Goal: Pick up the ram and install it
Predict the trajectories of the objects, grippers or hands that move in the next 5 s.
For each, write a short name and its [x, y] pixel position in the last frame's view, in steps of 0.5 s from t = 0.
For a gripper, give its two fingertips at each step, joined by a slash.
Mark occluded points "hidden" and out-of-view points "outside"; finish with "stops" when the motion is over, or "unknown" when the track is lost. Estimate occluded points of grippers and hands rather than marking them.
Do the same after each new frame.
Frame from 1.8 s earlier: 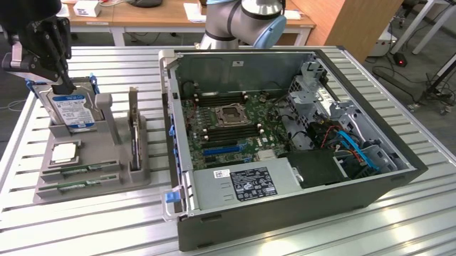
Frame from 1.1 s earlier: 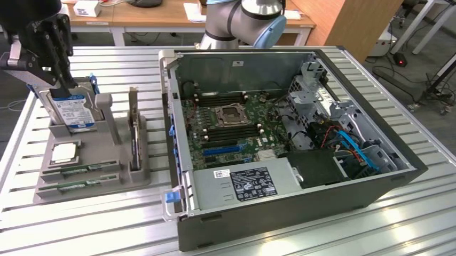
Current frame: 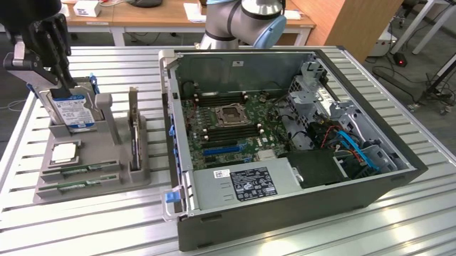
gripper: [67, 88]/[63, 96] [67, 88]/[64, 96] [69, 91]/[65, 100] [70, 95]/[67, 103] [71, 97]/[68, 105] [72, 100]/[69, 108] [74, 103]/[71, 111] [75, 106]/[72, 114] [76, 108]/[73, 116] [77, 110]/[74, 118] [78, 112]/[75, 120]

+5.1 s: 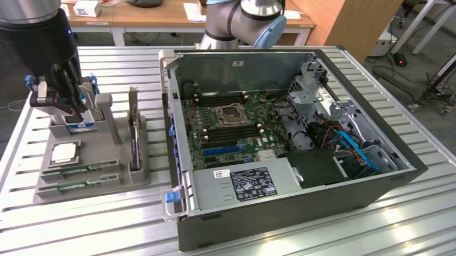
gripper: [78, 113]/[76, 121] [80, 116]/[77, 124] [81, 118]/[78, 126] [82, 120]/[79, 128] [82, 122]/[80, 130] [83, 123]/[80, 131] [83, 125]/[80, 133] [82, 128]/[80, 136] [81, 131]/[79, 140] stops

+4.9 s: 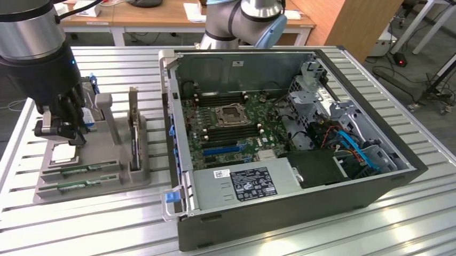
gripper: [81, 134]/[78, 143] [81, 135]/[79, 144] [82, 137]/[80, 146] [83, 142]/[80, 151] [82, 145]/[80, 154] [82, 146]/[80, 155] [83, 147]/[80, 156] [84, 150]/[82, 159] [86, 152]/[83, 161] stops

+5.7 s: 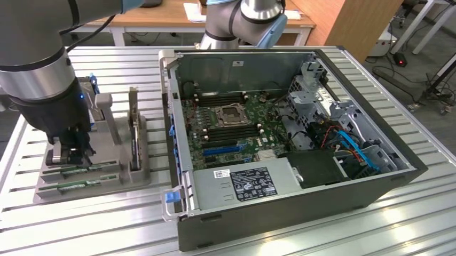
gripper: [87, 156]/[84, 165] [88, 158]/[85, 167] [88, 160]/[86, 169] [89, 162]/[87, 171] [89, 162]/[87, 171] [89, 163]/[87, 172] [89, 164]/[87, 173] [90, 165]/[88, 174] [90, 167]/[88, 176] [90, 169]/[88, 178] [90, 171]/[88, 180]

